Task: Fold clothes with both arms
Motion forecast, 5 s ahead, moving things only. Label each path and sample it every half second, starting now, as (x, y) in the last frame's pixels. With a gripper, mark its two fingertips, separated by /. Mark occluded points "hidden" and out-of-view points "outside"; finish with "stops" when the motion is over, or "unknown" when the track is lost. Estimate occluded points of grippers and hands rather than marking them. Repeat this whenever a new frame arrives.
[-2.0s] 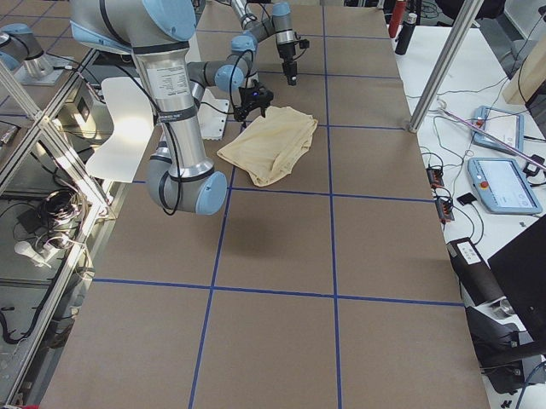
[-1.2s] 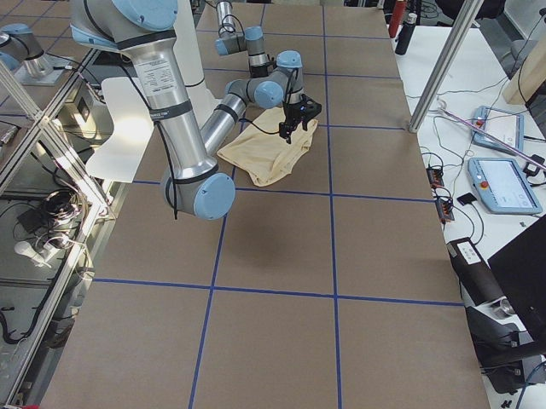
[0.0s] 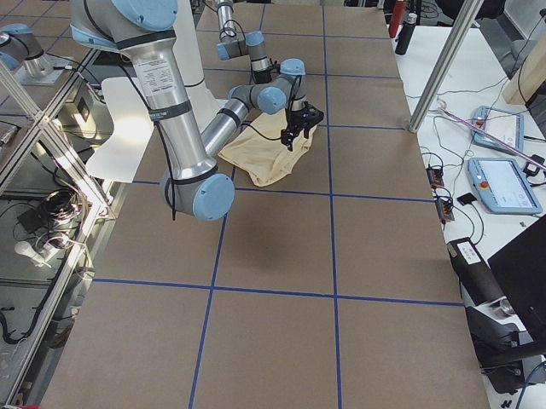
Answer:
pale yellow shirt: (270, 143) (276, 139) (283, 135) (297, 126) (301, 124) stops
robot's left gripper: (270, 108)/(271, 110) (279, 106)/(279, 106) (312, 97)/(312, 98) (341, 98)/(342, 99) (333, 88)/(334, 90) (331, 84)/(331, 87) (331, 84)/(331, 86) (330, 83)/(331, 85) (330, 83)/(331, 85) (330, 82)/(331, 84) (310, 79)/(312, 79)
robot's right gripper: (306, 139)/(291, 150) (306, 141)/(291, 152) (306, 140)/(291, 151) (303, 134)/(289, 147) (288, 128)/(274, 140) (272, 127)/(255, 137) (267, 128)/(250, 137) (265, 130)/(249, 138) (262, 133)/(253, 137) (260, 133)/(259, 133) (258, 130)/(258, 131)

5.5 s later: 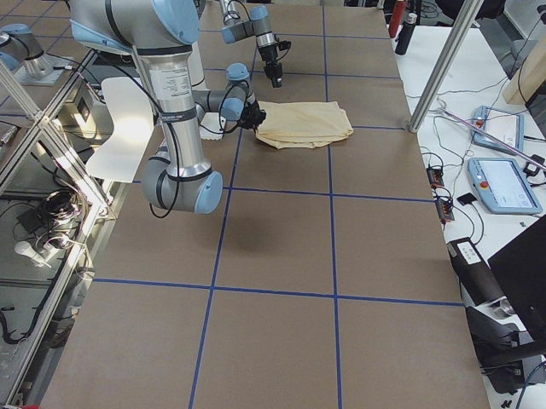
robot's left gripper: (276, 88)/(280, 88) (262, 99)/(266, 99) (259, 102)/(262, 102) (255, 103)/(259, 104) (255, 104)/(256, 104) (256, 101)/(256, 101) (253, 101)/(258, 101) (253, 103)/(258, 104) (256, 103)/(260, 104) (257, 107)/(262, 107) (261, 106)/(262, 106)

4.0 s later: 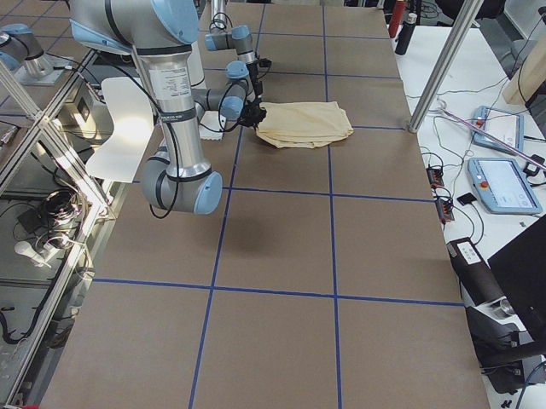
pale yellow shirt: (303, 124) (303, 124) (303, 124) (298, 123) (292, 120) (301, 121) (306, 122) stops
robot's left gripper: (256, 103)/(260, 104) (257, 106)/(262, 107) (261, 106)/(262, 106) (256, 96)/(257, 97) (254, 85)/(254, 85) (289, 83)/(290, 83) (313, 91)/(313, 91) (324, 90)/(326, 91) (330, 74)/(337, 77) (329, 52)/(330, 56) (326, 19)/(320, 25)
robot's right gripper: (257, 130)/(256, 130) (257, 130)/(256, 130) (256, 130)/(256, 130) (256, 130)/(255, 130) (254, 117)/(253, 117) (297, 114)/(296, 115) (326, 124)/(326, 124) (342, 123)/(338, 126) (372, 119)/(357, 129) (375, 149)/(362, 165) (374, 194)/(369, 217)

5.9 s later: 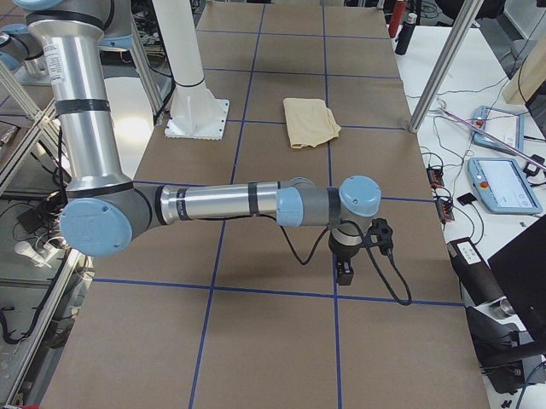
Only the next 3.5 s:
robot's right gripper: (334, 251)/(339, 280) (309, 244)/(313, 274) (306, 244)/(310, 273) (300, 252)/(302, 281) (306, 247)/(311, 276) stops

